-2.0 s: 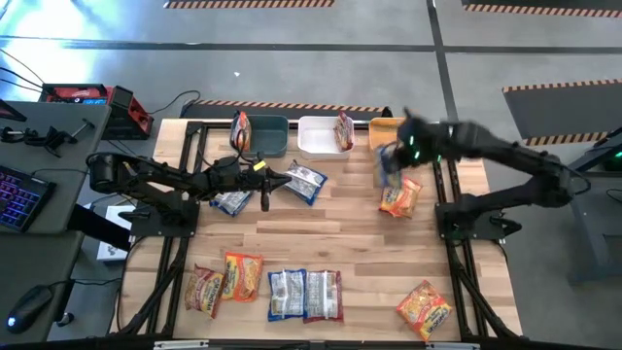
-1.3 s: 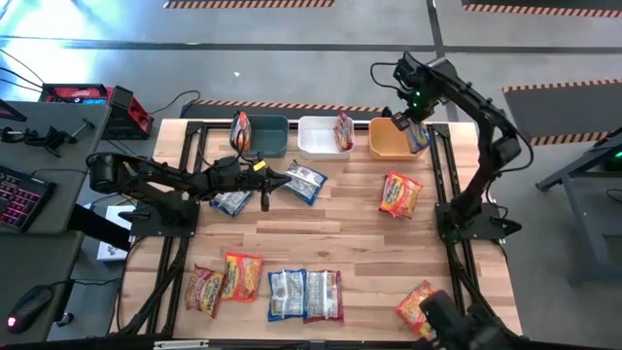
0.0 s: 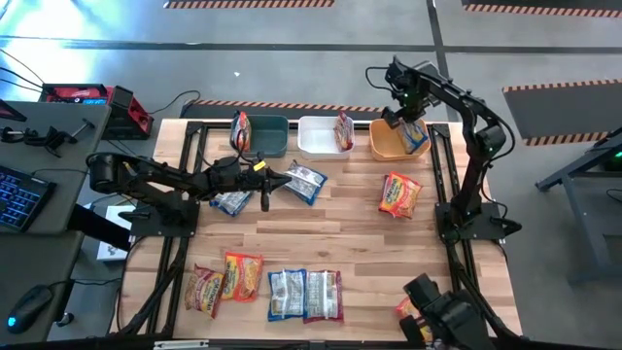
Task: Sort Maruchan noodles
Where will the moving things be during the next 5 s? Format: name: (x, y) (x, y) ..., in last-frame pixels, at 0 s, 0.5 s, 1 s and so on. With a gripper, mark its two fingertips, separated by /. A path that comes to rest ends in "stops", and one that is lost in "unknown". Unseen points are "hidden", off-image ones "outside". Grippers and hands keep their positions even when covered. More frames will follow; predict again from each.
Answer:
robot's left gripper: (292, 179)/(292, 179) (292, 179)/(292, 179) (292, 179)/(292, 179) (292, 179)/(292, 179) (292, 179)/(292, 179) (292, 179)/(292, 179) (292, 180)/(292, 180) (292, 180)/(292, 180) (303, 180)/(303, 181) (354, 195)/(354, 196) (378, 196)/(382, 203)
robot's right gripper: (411, 123)/(411, 123) (417, 125)/(417, 125) (418, 121)/(418, 121) (415, 121)/(415, 121) (411, 129)/(417, 125) (417, 134)/(428, 129) (423, 132)/(432, 127) (403, 121)/(404, 121) (375, 147)/(375, 146) (381, 140)/(381, 140) (381, 140)/(381, 140)

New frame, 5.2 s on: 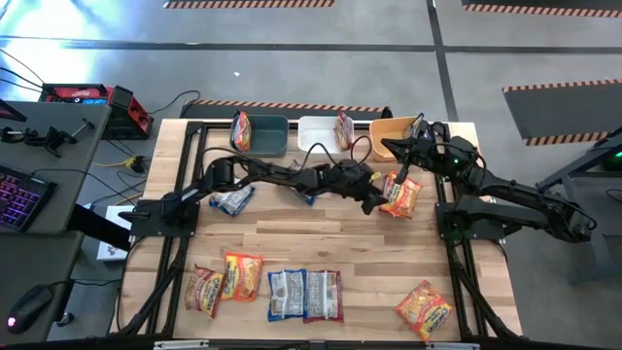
orange noodle packet: (400, 195) (399, 195) (401, 195) (401, 196) (401, 196) (393, 199) (370, 211) (352, 214) (334, 215) (335, 223) (329, 230)
robot's left gripper: (384, 194)/(388, 202) (383, 193)/(389, 201) (381, 188)/(387, 197) (384, 195)/(388, 204) (386, 199)/(390, 206) (385, 205)/(385, 206) (353, 208)/(353, 208) (333, 210)/(333, 210) (326, 215)/(326, 215) (328, 222)/(328, 222) (328, 221)/(328, 221)
robot's right gripper: (381, 140)/(381, 140) (381, 140)/(381, 140) (381, 140)/(381, 140) (381, 140)/(381, 140) (381, 140)/(381, 140) (381, 141)/(381, 141) (380, 142)/(380, 142) (376, 164)/(376, 163) (364, 208)/(363, 196) (353, 218)/(350, 206) (339, 235)/(334, 224)

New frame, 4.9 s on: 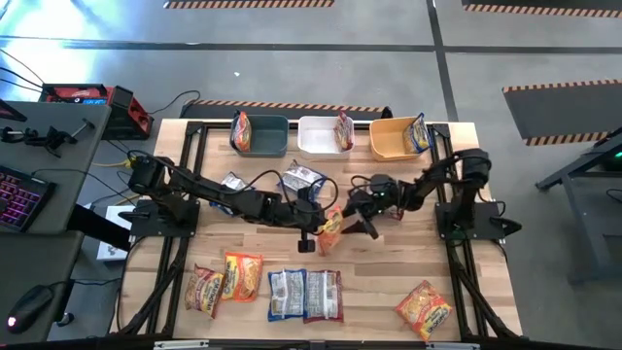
orange noodle packet: (329, 229) (326, 230) (318, 224) (317, 226) (315, 228) (319, 233) (297, 202) (269, 162) (251, 137) stops
robot's left gripper: (328, 221)/(328, 221) (327, 221)/(327, 221) (310, 210)/(313, 216) (310, 212)/(317, 226) (315, 217)/(319, 231) (315, 223)/(318, 236) (309, 218)/(311, 224) (267, 162)/(271, 167) (252, 126)/(257, 129) stops
robot's right gripper: (342, 234)/(336, 222) (333, 229)/(332, 226) (330, 220)/(330, 220) (329, 221)/(329, 221) (325, 221)/(325, 221) (325, 219)/(325, 219) (323, 210)/(323, 210) (325, 204)/(325, 204) stops

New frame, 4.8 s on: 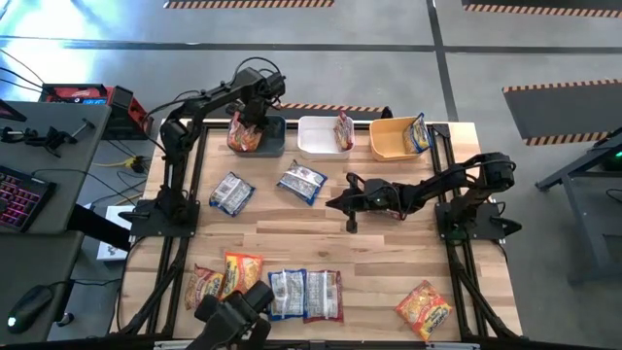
robot's left gripper: (248, 128)/(253, 131) (249, 127)/(256, 131) (246, 126)/(255, 132) (239, 124)/(249, 131) (244, 118)/(253, 127) (242, 109)/(252, 118) (264, 162)/(273, 170) (285, 207)/(287, 219) (289, 221)/(290, 233) (294, 272)/(290, 285) (282, 300)/(281, 303)
robot's right gripper: (326, 205)/(326, 205) (326, 205)/(326, 205) (326, 205)/(326, 205) (326, 205)/(326, 205) (326, 205)/(326, 205) (327, 204)/(327, 204) (327, 204)/(327, 204) (334, 243)/(333, 240) (329, 271)/(325, 255) (330, 258)/(329, 250) (329, 251)/(329, 250)

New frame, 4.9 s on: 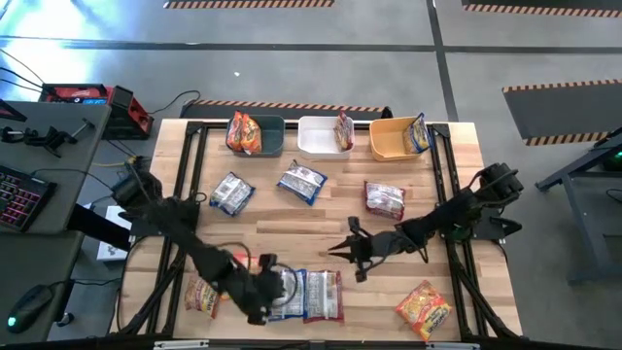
blue noodle packet: (287, 295) (287, 295) (289, 290) (290, 280) (291, 264) (292, 241) (290, 233) (289, 227) (291, 218) (300, 198) (306, 175)
robot's left gripper: (284, 293)/(284, 296) (282, 302)/(282, 316) (287, 294)/(286, 311) (284, 299)/(284, 300) (288, 273)/(288, 273) (289, 254)/(289, 254) (283, 245)/(283, 245) (282, 239)/(282, 240) (280, 227)/(280, 227) (285, 207)/(285, 207) (292, 174)/(292, 174)
robot's right gripper: (328, 252)/(328, 251) (330, 252)/(330, 252) (331, 253)/(331, 253) (332, 255)/(332, 254) (328, 261)/(326, 248) (306, 242)/(306, 222) (306, 232)/(304, 210) (308, 230)/(305, 208) (313, 222)/(311, 199) (308, 209)/(305, 186) (309, 190)/(306, 169)

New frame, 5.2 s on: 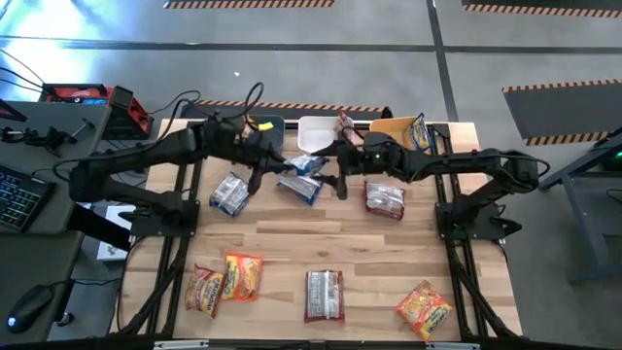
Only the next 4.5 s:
blue noodle packet: (308, 166) (308, 168) (310, 170) (311, 169) (311, 171) (311, 170) (342, 142) (398, 127) (413, 135) (411, 138)
robot's left gripper: (291, 166)/(291, 167) (295, 169)/(295, 169) (295, 169)/(295, 169) (296, 168)/(296, 169) (297, 169)/(297, 169) (297, 165)/(297, 170) (286, 145)/(286, 158) (282, 151)/(283, 163) stops
robot's right gripper: (310, 178)/(311, 158) (313, 175)/(315, 154) (314, 180)/(314, 159) (312, 182)/(313, 156) (311, 182)/(311, 162) (311, 177)/(311, 168) (324, 145)/(326, 141) (398, 128)/(401, 127) (408, 129)/(412, 129) (405, 135)/(409, 135)

